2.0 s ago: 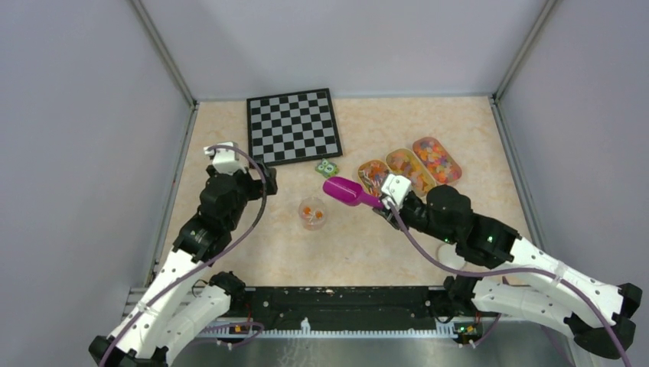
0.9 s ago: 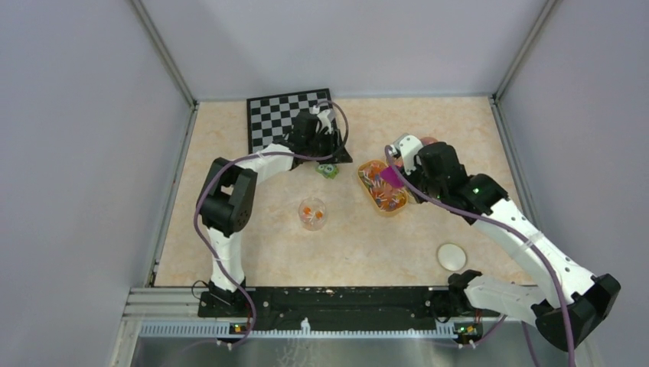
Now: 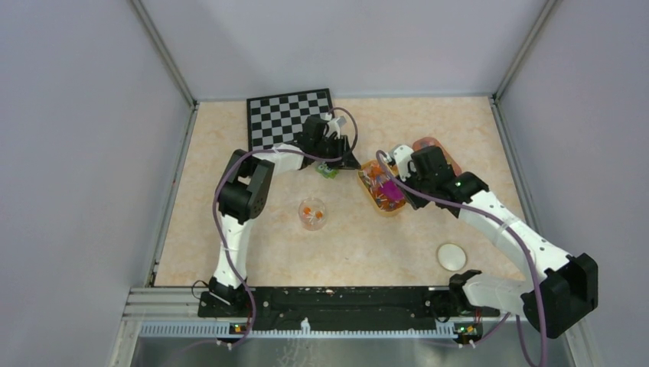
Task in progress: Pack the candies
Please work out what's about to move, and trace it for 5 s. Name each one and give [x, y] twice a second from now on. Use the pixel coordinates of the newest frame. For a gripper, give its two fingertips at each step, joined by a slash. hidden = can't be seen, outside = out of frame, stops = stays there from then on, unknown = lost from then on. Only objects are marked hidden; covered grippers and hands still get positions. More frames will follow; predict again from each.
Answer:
magenta plastic scoop: [393, 191] [391, 191] [389, 191] [386, 193] [387, 192] [388, 191] [389, 189] [390, 186] [390, 178] [381, 179] [368, 192]
robot's left gripper: [355, 167]/[360, 166] [358, 168]/[362, 168] [359, 169]/[362, 168] [359, 169]/[362, 168] [359, 169]/[362, 168] [358, 169]/[362, 168] [358, 170]/[362, 169] [358, 170]/[363, 169] [357, 170]/[364, 169] [356, 169]/[365, 168] [345, 147]/[362, 145]
robot's right gripper: [408, 197]/[413, 193] [405, 202]/[409, 198] [404, 204]/[408, 199] [403, 206]/[408, 202] [404, 208]/[408, 205] [402, 208]/[407, 205] [402, 207]/[407, 204] [404, 204]/[409, 200] [406, 198]/[411, 194] [400, 197]/[404, 192] [389, 208]/[392, 202]

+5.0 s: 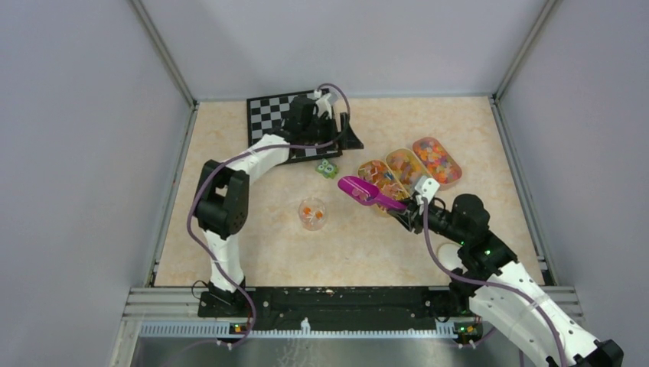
magenta plastic scoop: [367, 194] [354, 202] [346, 206] [339, 210] [336, 211] [334, 210] [339, 202] [372, 171] [424, 146] [453, 155] [461, 168]
robot's left gripper: [344, 147]/[361, 145] [279, 139]/[302, 134] [254, 164]/[280, 158] [247, 166]/[275, 161] [245, 166]/[273, 161] [245, 166]/[273, 161] [243, 169]/[272, 162] [260, 167]/[286, 165] [307, 163]/[327, 163] [353, 126]/[371, 130] [380, 128]/[393, 128]
robot's right gripper: [388, 208]/[392, 202] [377, 214]/[380, 208] [367, 217]/[369, 211] [359, 219]/[361, 213] [353, 216]/[355, 210] [350, 213]/[353, 207] [354, 209]/[357, 203] [382, 185]/[386, 178] [431, 154]/[437, 150] [464, 162]/[471, 159] [472, 173]/[477, 170]

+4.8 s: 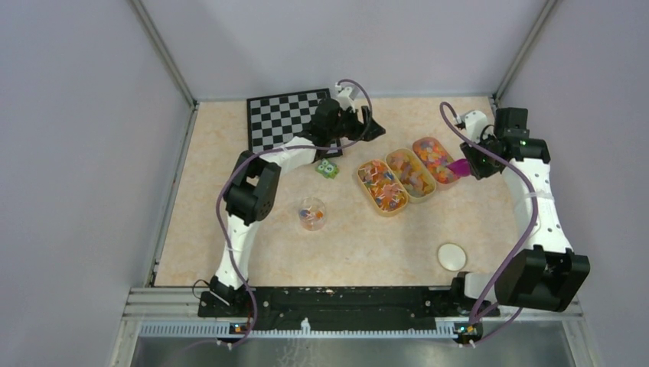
magenta plastic scoop: [461, 166] [461, 171] [457, 171] [453, 170] [448, 168] [443, 165] [441, 164] [439, 162] [439, 159] [442, 158] [446, 155]
robot's left gripper: [370, 129]/[385, 130] [397, 127]/[408, 126] [406, 136]/[414, 132] [412, 140]/[421, 136] [414, 140]/[422, 136] stops
robot's right gripper: [473, 172]/[478, 168] [473, 173]/[478, 169] [468, 175]/[472, 171] [463, 175]/[467, 170] [458, 173]/[463, 169] [455, 174]/[459, 170] [455, 178]/[461, 174] [453, 177]/[459, 174] [453, 176]/[459, 173] [453, 175]/[458, 172] [458, 172]/[464, 169]

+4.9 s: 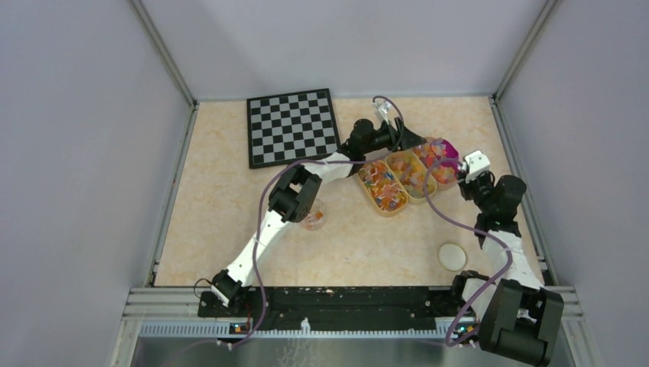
magenta plastic scoop: [446, 155] [448, 151] [450, 147] [449, 146] [450, 139] [453, 135] [438, 138] [408, 149] [369, 177] [341, 205] [337, 211]
robot's left gripper: [417, 141]/[426, 140] [418, 137]/[427, 136] [421, 121]/[430, 122] [416, 130]/[425, 130] [407, 98]/[417, 100] [403, 103]/[412, 104] [371, 105]/[390, 109] [318, 108]/[345, 116] [256, 154]/[288, 160] [243, 165]/[275, 171] [231, 166]/[265, 169]
robot's right gripper: [458, 172]/[464, 169] [459, 170]/[465, 167] [460, 167]/[467, 164] [460, 166]/[466, 163] [461, 161]/[468, 159] [463, 159]/[470, 156] [457, 157]/[463, 154] [422, 167]/[427, 162] [386, 189]/[390, 183] [363, 214]/[365, 208] [359, 218]/[361, 212]

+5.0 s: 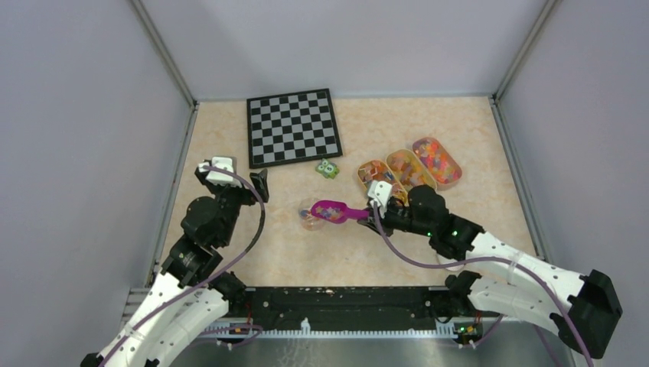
magenta plastic scoop: [337, 212] [336, 212] [334, 213] [332, 212] [331, 210] [334, 212] [331, 196] [330, 188] [333, 197] [338, 204] [339, 200]
robot's left gripper: [231, 166]/[265, 169] [230, 166]/[264, 169] [231, 166]/[264, 169] [231, 166]/[264, 169] [229, 166]/[263, 169] [227, 166]/[261, 168] [260, 167]/[289, 175] [312, 179]/[320, 200] [326, 196]/[326, 222] [330, 221]/[330, 221] [331, 212]/[331, 212]
robot's right gripper: [358, 219]/[360, 212] [355, 217]/[358, 211] [354, 220]/[357, 214] [351, 218]/[353, 212] [350, 213]/[352, 207] [352, 215]/[354, 209] [349, 201]/[352, 195] [351, 201]/[355, 195] [355, 205]/[358, 200] [355, 213]/[359, 205] [355, 218]/[364, 198]

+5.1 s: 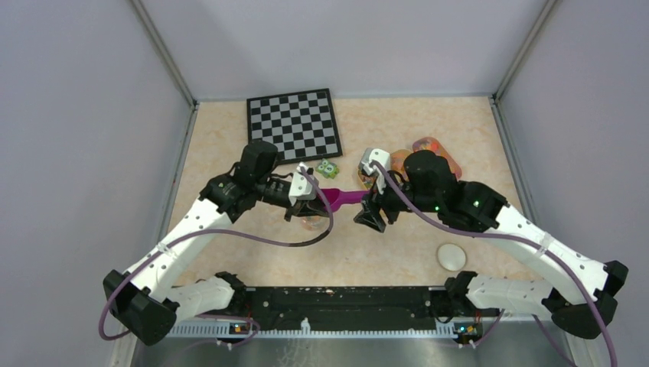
magenta plastic scoop: [339, 199] [337, 201] [336, 205] [333, 209] [333, 207] [354, 180] [423, 143] [450, 165] stops
robot's left gripper: [330, 213]/[330, 213] [329, 217]/[329, 217] [329, 219]/[329, 219] [328, 223]/[328, 223] [328, 224]/[328, 224] [332, 185]/[333, 219] [352, 147]/[367, 163] [383, 125]/[392, 125] [398, 126]/[403, 122] [404, 131]/[409, 125] [408, 130]/[412, 125]
robot's right gripper: [354, 218]/[363, 199] [354, 210]/[358, 201] [352, 215]/[356, 202] [353, 215]/[357, 204] [354, 214]/[355, 209] [378, 185]/[381, 181] [438, 154]/[443, 151] [465, 171]/[470, 168] stops

